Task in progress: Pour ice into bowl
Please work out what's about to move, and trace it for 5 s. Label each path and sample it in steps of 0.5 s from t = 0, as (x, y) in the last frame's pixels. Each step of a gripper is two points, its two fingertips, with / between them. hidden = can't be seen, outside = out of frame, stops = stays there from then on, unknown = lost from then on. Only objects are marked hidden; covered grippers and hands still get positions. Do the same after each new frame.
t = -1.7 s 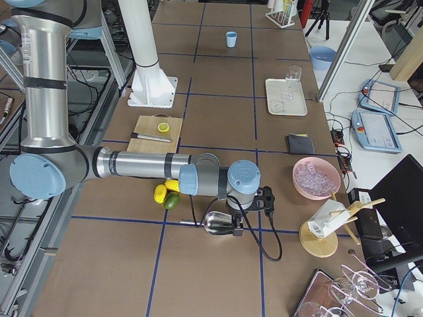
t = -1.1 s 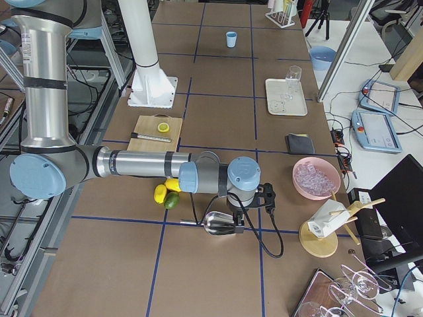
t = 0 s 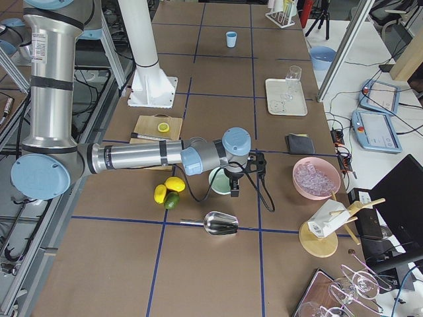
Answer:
pale green bowl: (222, 181) (223, 181) (223, 181) (225, 177) (234, 152) (244, 127) (248, 103) (242, 81) (236, 74) (232, 75) (232, 76)
robot's right gripper: (232, 172)/(233, 193) (222, 183)/(223, 202) (223, 183)/(223, 201) (225, 186)/(225, 200) (224, 186)/(224, 187) (235, 156)/(235, 157) (247, 104)/(247, 105) (239, 82)/(239, 83) (235, 81)/(235, 82) (230, 81)/(229, 84) (231, 76)/(229, 86)

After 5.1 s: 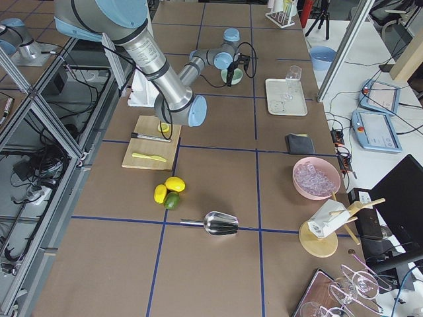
robot's left gripper: outside (240, 3)/(237, 7) (229, 16)/(228, 20) (222, 25)/(222, 31) (223, 30)/(223, 36) (225, 35)/(225, 41) (226, 35)/(226, 43) (227, 36)/(227, 43) (228, 35)/(228, 42) (231, 36)/(231, 44) (233, 36)/(233, 43)
robot's right gripper: (232, 75)/(229, 86) (236, 80)/(234, 91) (239, 98)/(241, 111) (242, 105)/(244, 118) (242, 104)/(245, 117) stops

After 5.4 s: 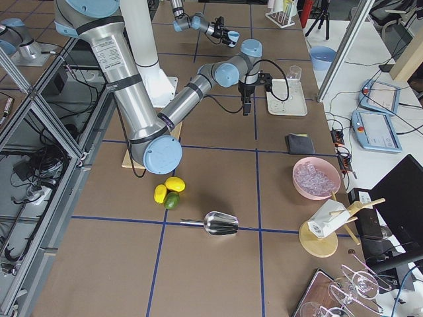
light blue cup: (233, 38) (237, 31) (239, 27) (240, 31) (240, 35) (239, 39) (236, 46) (233, 51) stops
robot's left gripper: (234, 36)/(234, 42) (240, 29)/(239, 35) (243, 24)/(242, 30) (246, 29)/(244, 35) (248, 33)/(246, 42) (243, 37)/(240, 47) (238, 46)/(235, 57) (239, 46)/(236, 56) (240, 46)/(237, 55) stops
robot's right gripper: (243, 101)/(245, 115) (243, 101)/(245, 114) (243, 101)/(245, 115) (243, 102)/(245, 116) (244, 111)/(245, 125) (244, 116)/(245, 130) stops

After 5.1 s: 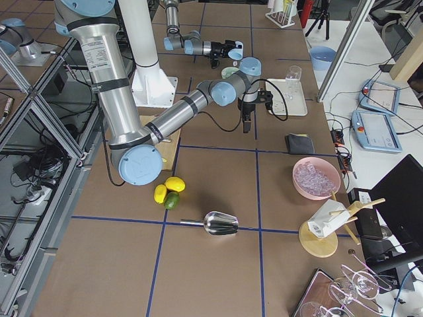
light blue cup: (235, 53) (235, 50) (235, 47) (235, 45) (233, 44) (232, 39) (230, 28) (228, 17) (229, 16) (230, 17) (231, 20)
robot's left gripper: (241, 47)/(239, 53) (241, 46)/(239, 52) (241, 44)/(239, 51) (241, 37)/(239, 48) (240, 38)/(238, 49) (239, 40)/(236, 51) (235, 28)/(232, 38) (234, 13)/(231, 23) (235, 11)/(232, 21) (235, 13)/(233, 22) (234, 19)/(233, 24)
robot's right gripper: (244, 118)/(245, 132) (244, 117)/(245, 132) (245, 117)/(246, 131) (245, 117)/(246, 131) (245, 117)/(247, 131) (245, 117)/(247, 131) (246, 116)/(247, 131) (247, 113)/(249, 127) (249, 110)/(250, 124) stops

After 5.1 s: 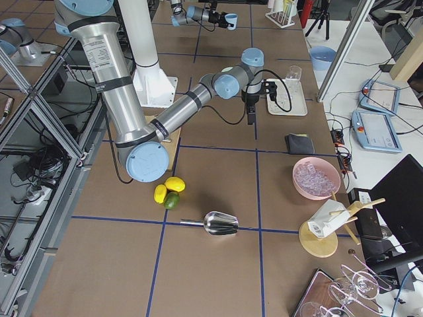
light blue cup: (231, 21) (230, 25) (230, 29) (229, 30) (230, 31) stops
robot's left gripper: (234, 19)/(233, 25) (234, 20)/(233, 26) (232, 27)/(231, 31) (232, 28)/(231, 33) (233, 30)/(232, 35) (233, 31)/(232, 35) (233, 31)/(232, 36) (232, 30)/(231, 36) (231, 31)/(231, 37) (230, 30)/(228, 37) (227, 24)/(225, 31)

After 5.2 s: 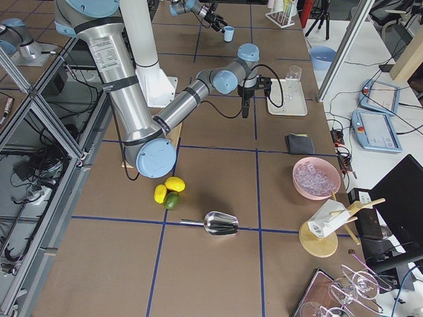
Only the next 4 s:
robot's left gripper: (226, 24)/(224, 31) (224, 28)/(221, 34) (219, 26)/(215, 31) (213, 26)/(209, 30) (209, 25)/(205, 28) (211, 23)/(207, 26) (219, 21)/(215, 24) (228, 22)/(225, 26) (247, 5)/(244, 12)
robot's right gripper: (245, 103)/(245, 117) (244, 100)/(243, 114) (242, 98)/(242, 112) (239, 93)/(238, 106) (232, 85)/(231, 97) (232, 82)/(230, 94) (230, 81)/(228, 93) (234, 76)/(232, 87) (233, 75)/(231, 86)

